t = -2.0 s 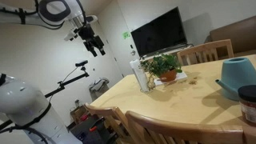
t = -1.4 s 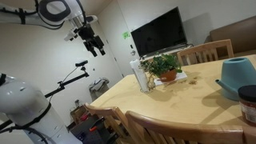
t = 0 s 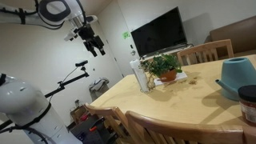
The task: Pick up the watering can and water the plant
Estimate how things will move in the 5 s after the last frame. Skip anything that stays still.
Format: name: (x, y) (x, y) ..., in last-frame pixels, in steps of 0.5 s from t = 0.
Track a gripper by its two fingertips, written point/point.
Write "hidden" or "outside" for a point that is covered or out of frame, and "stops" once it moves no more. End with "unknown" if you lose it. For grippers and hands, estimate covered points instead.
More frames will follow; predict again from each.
gripper: (104, 54)/(97, 56) (104, 54)/(97, 56) (104, 54)/(97, 56) (112, 44)/(105, 46) (126, 41)/(119, 41) (144, 52)/(138, 50) (147, 54)/(142, 51) (162, 45)/(160, 42) (182, 33)/(183, 28) (188, 49)/(186, 44) (189, 50)/(187, 44)

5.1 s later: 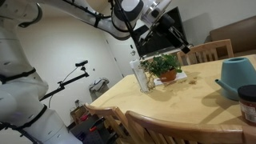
gripper: (189, 51)/(187, 45) (200, 56)/(194, 52) (225, 49)/(212, 51) (227, 49)/(213, 50) (222, 51)/(206, 55) (221, 58)/(202, 63) (222, 67)/(202, 72) (229, 73)/(206, 78) (231, 78)/(208, 82) (236, 83)/(211, 86) (236, 86)/(216, 88)

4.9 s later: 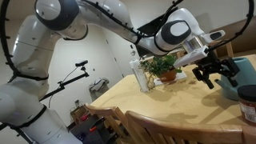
teal watering can: (239, 79) (242, 78) (249, 75) (246, 71) (239, 67) (225, 70) (225, 71) (222, 75) (214, 76) (204, 76) (197, 76)
gripper: (237, 85)/(213, 87) (232, 87)/(223, 88) (231, 84)/(225, 84) (229, 69)/(223, 71) (215, 65)/(210, 66) (201, 70)/(197, 71) (203, 70)/(198, 72) (201, 74)/(196, 74) (188, 76)/(185, 76) (179, 80)/(176, 80) (179, 80)/(176, 80)

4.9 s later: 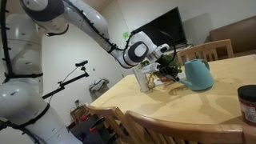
teal watering can: (198, 76) (196, 76) (193, 77) (189, 79) (190, 82) (187, 85) (179, 86) (171, 87) (172, 87) stops
gripper: (179, 80)/(176, 80) (179, 81)/(176, 81) (174, 87)/(172, 87) (170, 90)/(168, 90) (170, 86)/(168, 86) (164, 88)/(161, 89) (156, 92)/(153, 92) (154, 97)/(151, 97) (155, 98)/(149, 99) (157, 96)/(146, 97) (162, 85)/(151, 89)

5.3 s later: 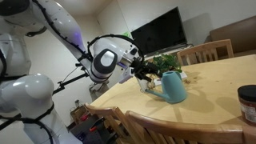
gripper: (162, 75)/(151, 80) (162, 50)/(152, 59) (162, 49)/(152, 58) (161, 50)/(152, 59) (157, 51)/(147, 58) (159, 50)/(149, 59) (162, 49)/(151, 59) (157, 52)/(146, 58) (159, 50)/(148, 54) (166, 56)/(155, 59) (170, 58)/(158, 61)

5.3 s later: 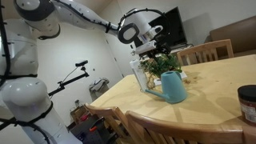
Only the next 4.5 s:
gripper: (170, 58)/(158, 61) (171, 61)/(159, 65) (171, 65)/(158, 69) (171, 60)/(157, 65) (176, 59)/(162, 65) (177, 59)/(163, 67) (177, 59)/(163, 67) (177, 59)/(163, 68) (179, 62)/(166, 69) (184, 67)/(170, 73)

